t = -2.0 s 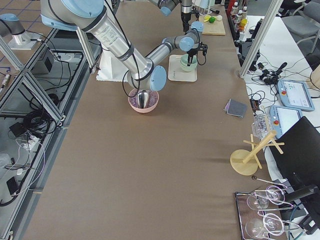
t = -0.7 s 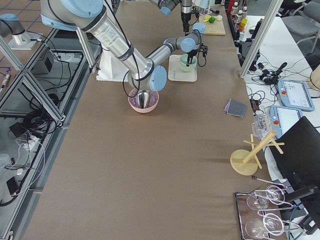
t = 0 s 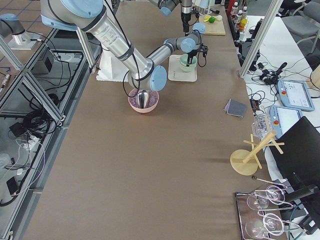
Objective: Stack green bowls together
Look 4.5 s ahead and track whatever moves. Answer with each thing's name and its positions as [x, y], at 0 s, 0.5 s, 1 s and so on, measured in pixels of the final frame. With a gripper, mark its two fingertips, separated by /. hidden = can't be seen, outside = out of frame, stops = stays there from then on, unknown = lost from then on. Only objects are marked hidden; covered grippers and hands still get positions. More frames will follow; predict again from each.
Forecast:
robot's left gripper: [183, 33]/[185, 37] [183, 33]/[185, 38] [183, 33]/[185, 38] [183, 33]/[185, 37] [186, 23]/[188, 28] [187, 1]/[186, 7] outside outside outside/[182, 0] outside
robot's right gripper: [187, 66]/[187, 66] [188, 66]/[188, 67] [188, 66]/[188, 66] [190, 60]/[189, 66] [192, 61]/[190, 71] [193, 81]/[193, 92] [195, 115]/[198, 129] [187, 140]/[189, 157] [178, 151]/[178, 168] [175, 153]/[175, 170]

